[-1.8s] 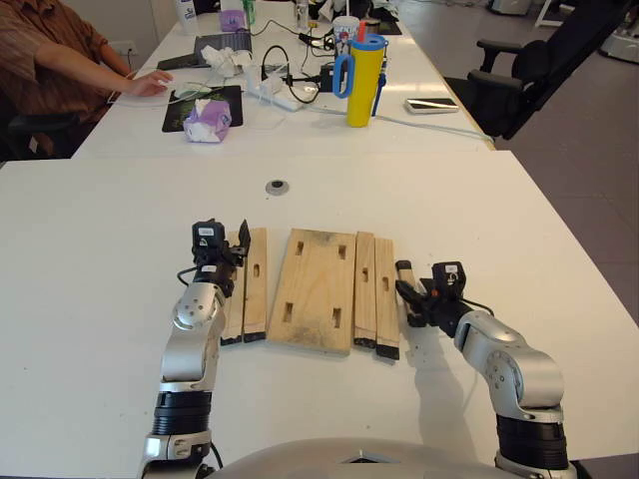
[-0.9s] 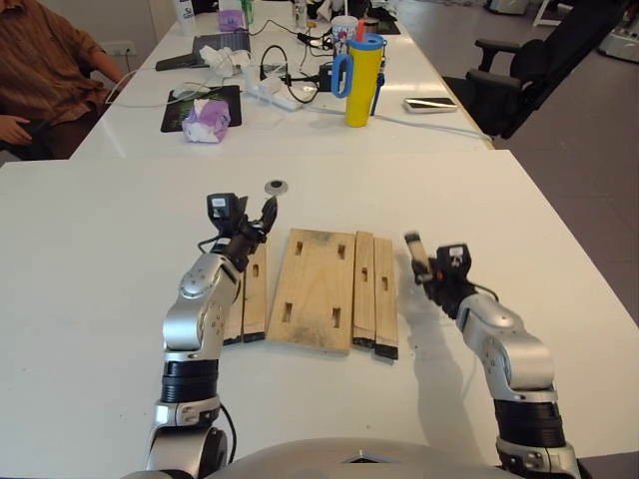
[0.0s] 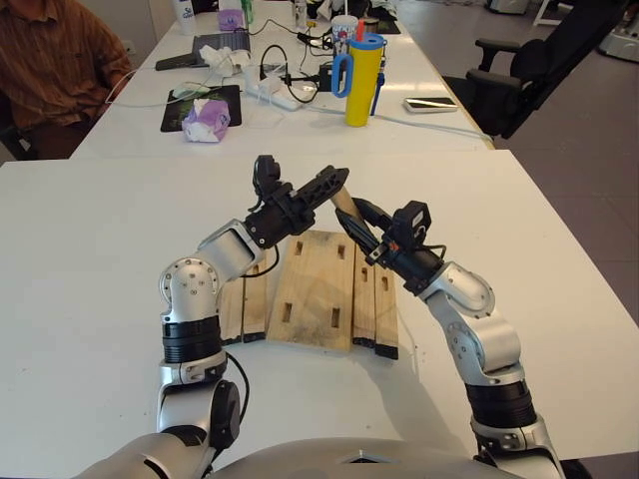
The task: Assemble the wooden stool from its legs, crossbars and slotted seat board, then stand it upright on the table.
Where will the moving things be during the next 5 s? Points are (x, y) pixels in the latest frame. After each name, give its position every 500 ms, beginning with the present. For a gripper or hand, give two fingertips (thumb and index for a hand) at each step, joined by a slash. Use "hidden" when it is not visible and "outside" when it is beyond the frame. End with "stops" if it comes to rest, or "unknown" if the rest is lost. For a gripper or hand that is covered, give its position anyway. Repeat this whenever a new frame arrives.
short wooden crossbar with black ends: (346, 204) (315, 192) (274, 209) (238, 249) (232, 253) (236, 248) stops
left gripper: (332, 166)/(348, 170) (291, 153)/(304, 157) (244, 174)/(254, 177) (208, 220)/(217, 222) (205, 225)/(214, 226) (224, 222)/(232, 225) (226, 234)/(242, 234) (207, 162)/(240, 161) (216, 147)/(248, 147) (213, 149)/(243, 150) (217, 172)/(245, 172)
right gripper: (335, 209)/(352, 198) (341, 224)/(362, 209) (358, 230)/(383, 217) (377, 226)/(403, 218) (370, 229)/(396, 221) (365, 239)/(391, 230) (361, 242)/(387, 233) (358, 237)/(383, 229) (352, 236)/(377, 227) (347, 235)/(372, 226) (345, 238)/(370, 229)

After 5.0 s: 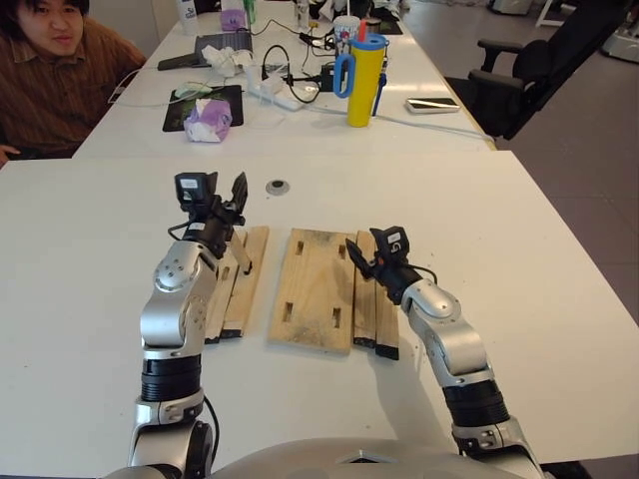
short wooden crossbar with black ends: (238, 249) (238, 249) (259, 212) (280, 175) (304, 148) (316, 156) (318, 161) (345, 177) (367, 192) (364, 201) (345, 225)
slotted wooden leg: (246, 281) (246, 281) (274, 250) (303, 218) (332, 195) (344, 211) (347, 214) (383, 221) (413, 227) (411, 232) (396, 248)
left gripper: (217, 172)/(245, 172) (220, 213)/(247, 215) (238, 170)/(260, 179) (256, 127)/(274, 144) (277, 91)/(291, 115) (295, 103)/(307, 126) (297, 110)/(309, 132) (299, 214)/(312, 238) (303, 303)/(316, 330) (315, 320)/(320, 358) (316, 306)/(320, 341)
right gripper: (345, 238)/(370, 229) (347, 242)/(372, 233) (365, 217)/(377, 216) (382, 192)/(381, 199) (389, 174)/(377, 188) (391, 163)/(371, 176) (388, 159)/(377, 167) (416, 169)/(406, 172) (437, 177)/(429, 177) (429, 185)/(424, 183) (407, 211)/(403, 200)
hand on the left: (20, 152)/(8, 161) (22, 156)/(30, 160) (44, 127)/(51, 132) (66, 98)/(71, 103) (85, 81)/(90, 86) (75, 88)/(81, 94) (69, 86)/(76, 91) (78, 91)/(85, 96) (89, 101)/(96, 106) (105, 121)/(115, 127) (104, 121)/(113, 127)

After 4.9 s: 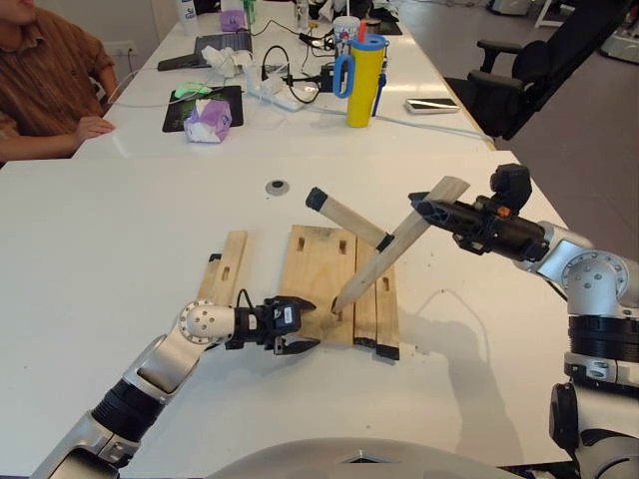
short wooden crossbar with black ends: (349, 220) (329, 248) (308, 277) (298, 267) (282, 254) (282, 254) (286, 254) (298, 255) stops
slotted wooden leg: (399, 244) (380, 260) (361, 276) (351, 263) (332, 244) (332, 244) (337, 244) (349, 245) (354, 244) stops
slotted wooden leg: (364, 289) (364, 289) (364, 289) (361, 290) (359, 290) (369, 287) (376, 284) (373, 281) (383, 242) (399, 141) (361, 159)
slotted wooden leg: (385, 298) (385, 298) (385, 298) (382, 298) (379, 298) (399, 292) (414, 289) (415, 289) (421, 289) stops
slotted wooden seat board: (316, 283) (315, 282) (313, 281) (305, 275) (289, 264) (289, 264) (293, 264) (302, 264) stops
dark smartphone: (178, 62) (170, 62) (162, 63) (156, 68) (168, 69) (171, 69) (179, 69) (182, 69) (176, 57) (172, 50) (171, 50)
left gripper: (316, 306)/(321, 341) (315, 304)/(320, 339) (313, 302)/(319, 336) (304, 295)/(312, 326) (289, 285)/(301, 313) (289, 285)/(299, 313) (293, 284)/(303, 313) (303, 286)/(313, 315) (300, 281)/(312, 312) (288, 283)/(299, 318) (279, 239)/(297, 271)
right gripper: (413, 204)/(408, 195) (381, 240)/(379, 220) (348, 276)/(350, 245) (346, 281)/(356, 257) (348, 289)/(367, 279) (366, 300)/(380, 294) (375, 304)/(389, 301) (370, 297)/(387, 292) (375, 257)/(395, 254) (389, 167)/(412, 168) (369, 201)/(388, 189)
hand on the left: (104, 121)/(114, 127) (103, 121)/(112, 126) (102, 121)/(110, 126) (144, 81)/(149, 87) (167, 81)/(173, 84) (169, 79)/(175, 81) (175, 77)/(183, 79) (178, 77)/(186, 79) (169, 65)/(179, 70) (164, 58)/(175, 63) (164, 59)/(176, 63)
hand on the right: outside outside (157, 60)/(177, 51) (148, 61)/(171, 56) (165, 66)/(178, 58) (168, 66)/(181, 58) (175, 66)/(188, 58) (177, 66)/(191, 57) (170, 54)/(182, 44) (166, 46)/(177, 35) (165, 46)/(176, 35)

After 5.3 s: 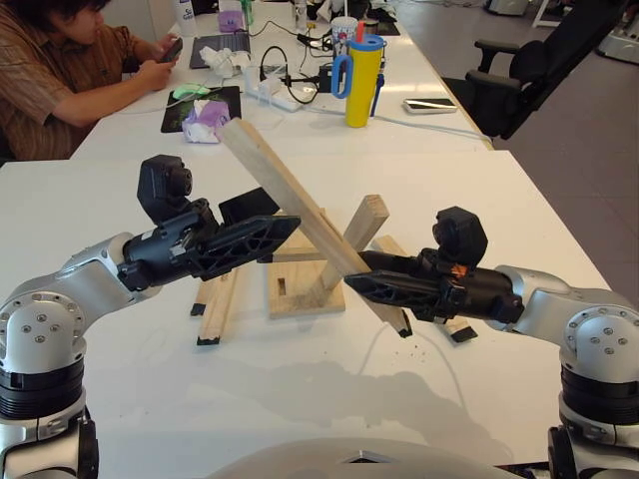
short wooden crossbar with black ends: (301, 254) (301, 254) (301, 254) (301, 254) (317, 246) (321, 244) (322, 244) (331, 243) stops
slotted wooden leg: (354, 243) (354, 243) (354, 243) (354, 243) (368, 232) (370, 230) (372, 230) (380, 231) stops
slotted wooden leg: (318, 228) (323, 253) (308, 274) (215, 267) (229, 243) (244, 243) (259, 243) (281, 246) (287, 244) (289, 242) (283, 238)
slotted wooden seat board: (304, 262) (304, 262) (304, 262) (304, 262) (309, 257) (310, 255) (313, 255) (321, 255) stops
dark smartphone: (171, 51) (171, 51) (170, 52) (173, 52) (173, 52) (173, 52) (177, 54) (186, 65) (187, 68) (188, 67) (179, 65)
left gripper: (275, 192)/(301, 220) (274, 210)/(303, 227) (260, 233)/(288, 247) (190, 237)/(203, 249) (208, 218)/(221, 231) (226, 219)/(239, 236) (252, 219)/(262, 242) (278, 223)/(288, 247) (287, 221)/(296, 245) (289, 220)/(298, 242) (277, 221)/(289, 242)
right gripper: (343, 278)/(357, 252) (352, 300)/(361, 272) (348, 298)/(343, 278) (294, 286)/(310, 277) (301, 299)/(321, 287) (300, 299)/(320, 285) (299, 298)/(318, 284) (299, 302)/(316, 288) (302, 253)/(312, 245) (310, 226)/(316, 223) (329, 285)/(333, 282)
hand on the left: (164, 61)/(176, 63) (164, 60)/(176, 63) (162, 59)/(174, 63) (165, 60)/(177, 63) (165, 61)/(177, 63) (165, 61)/(177, 64) (169, 63)/(182, 65) (179, 73)/(191, 76) (180, 74)/(192, 78) (181, 74)/(194, 77) (171, 73)/(182, 77)
hand on the right: (165, 47)/(176, 36) (165, 47)/(176, 36) (164, 48)/(175, 37) (166, 47)/(177, 37) (166, 47)/(177, 37) (167, 47)/(178, 38) (171, 49)/(182, 40) (180, 61)/(191, 51) (181, 64)/(191, 54) (181, 63)/(191, 53) (173, 61)/(182, 51)

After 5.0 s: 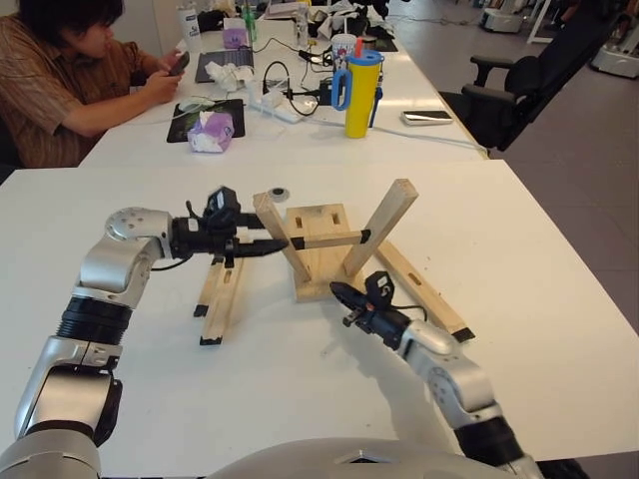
short wooden crossbar with black ends: (330, 239) (332, 237) (329, 237) (329, 238) (332, 236) (326, 235) (294, 251) (258, 243) (229, 233) (229, 233) (235, 228)
short wooden crossbar with black ends: (210, 286) (209, 284) (207, 286) (209, 287) (208, 284) hidden (207, 284) (187, 283) (167, 281) stops
slotted wooden leg: (379, 229) (382, 224) (379, 223) (376, 225) (381, 224) (378, 222) (344, 255) (296, 257) (255, 253) (255, 253) (262, 242)
slotted wooden leg: (226, 289) (225, 287) (223, 288) (225, 290) (224, 287) (220, 288) (221, 288) (203, 284) (185, 281) stops
slotted wooden leg: (283, 238) (284, 236) (281, 236) (283, 237) (283, 234) (278, 235) (244, 237) (217, 221) (196, 205) (196, 204) (201, 203)
slotted wooden seat board: (323, 251) (323, 247) (321, 248) (321, 251) (323, 246) (318, 246) (306, 256) (289, 254) (275, 250) stops
dark smartphone: (179, 65) (178, 54) hidden hidden (174, 50) (166, 48) (170, 51) stops
left gripper: (277, 221)/(289, 242) (234, 203)/(245, 220) (235, 0)/(256, 0) (270, 0)/(291, 0) (283, 64)/(304, 71) (364, 259)/(372, 277) (354, 312)/(363, 326) (319, 321)/(326, 329) (285, 321)/(291, 325) (286, 329)/(292, 333) (284, 319)/(289, 322)
right gripper: (329, 285)/(333, 282) (326, 269)/(329, 266) (321, 270)/(325, 267) (318, 271)/(321, 268) (321, 271)/(324, 268) (413, 230)/(417, 227) (336, 236)/(339, 232) (307, 256)/(310, 251) (301, 266)/(304, 261) (331, 232)/(334, 228) (323, 239)/(326, 235)
hand on the left: (171, 73)/(182, 77) (168, 62)/(180, 66) outside (161, 77)/(170, 81) (164, 58)/(177, 61) (150, 57)/(168, 55) (155, 56)/(171, 57) stops
hand on the right: (173, 61)/(182, 51) (171, 51)/(181, 42) outside outside (170, 47)/(182, 38) (163, 46)/(177, 41) (167, 48)/(184, 43) stops

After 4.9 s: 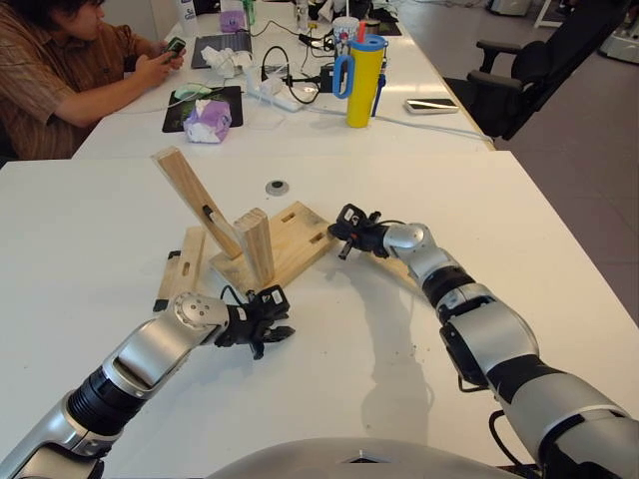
short wooden crossbar with black ends: (232, 234) (248, 204) (267, 186) (296, 177) (302, 175) stops
short wooden crossbar with black ends: (167, 281) hidden hidden (169, 279) (169, 279) (168, 279) (168, 279) (165, 280) (194, 204) (284, 194) (312, 202)
slotted wooden leg: (258, 252) (278, 198) (302, 170) (334, 168) (340, 167) stops
slotted wooden leg: (198, 204) (212, 199) (227, 192) (254, 174) (261, 171) stops
slotted wooden seat board: (276, 250) (288, 257) (297, 265) (306, 258) stops
left gripper: (290, 327)/(296, 331) (260, 284)/(265, 287) (244, 252)/(248, 254) (235, 213)/(241, 214) (184, 241)/(190, 244) (174, 262)/(180, 267) (176, 277)/(183, 283) (168, 282)/(175, 286) (189, 203)/(204, 210) (274, 194)/(288, 207) (302, 201)/(316, 215)
right gripper: (327, 230)/(330, 226) (304, 278)/(307, 274) (281, 314)/(284, 309) (281, 272)/(284, 268) (331, 242)/(334, 239) (342, 239)/(345, 237) (340, 242)/(343, 239) (358, 235)/(361, 232) (359, 216)/(368, 213) (346, 186)/(352, 184) (339, 178)/(347, 173)
hand on the right: (166, 50)/(184, 48) (164, 49)/(178, 45) (163, 49)/(173, 42) stops

